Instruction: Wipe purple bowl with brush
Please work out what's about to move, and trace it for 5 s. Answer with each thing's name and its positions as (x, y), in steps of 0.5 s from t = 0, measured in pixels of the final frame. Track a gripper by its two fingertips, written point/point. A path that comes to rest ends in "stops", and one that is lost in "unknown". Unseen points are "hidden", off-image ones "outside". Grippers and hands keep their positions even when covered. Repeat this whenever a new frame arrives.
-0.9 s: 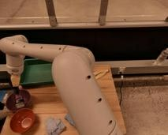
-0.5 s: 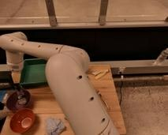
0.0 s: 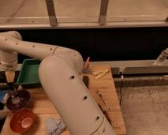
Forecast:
dish brush with black handle: (13, 92) (11, 95) (18, 94) (20, 94) (20, 96) (19, 97) (22, 95) (23, 91) (18, 91) (22, 95) (24, 96)
purple bowl: (18, 101) (18, 101) (19, 101) (19, 100) (19, 100) (19, 100) (20, 100) (21, 99) (22, 98) (22, 98) (23, 99)
robot's right gripper: (8, 81)/(7, 80) (7, 85)/(6, 84) (14, 84)/(14, 83) (14, 79)/(14, 79) (3, 82)/(3, 81) (10, 87)/(10, 86) (22, 84)/(22, 83) (21, 79)/(20, 78) (12, 81)/(12, 80) (16, 85)/(16, 84) (20, 84)/(20, 83)

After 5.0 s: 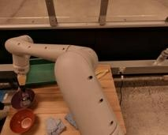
dish brush with black handle: (24, 96) (19, 93) (16, 94) (20, 94) (25, 92) (19, 93) (18, 96) (22, 96) (24, 93) (24, 94) (23, 97)
robot's right gripper: (20, 84)/(20, 83) (16, 80)/(16, 79) (7, 83)/(7, 82) (15, 85)/(15, 84) (22, 80)/(22, 79) (11, 82)/(11, 81) (9, 87)/(9, 86) (21, 88)/(21, 87) (22, 82)/(22, 81) (13, 84)/(13, 83) (12, 88)/(12, 87)

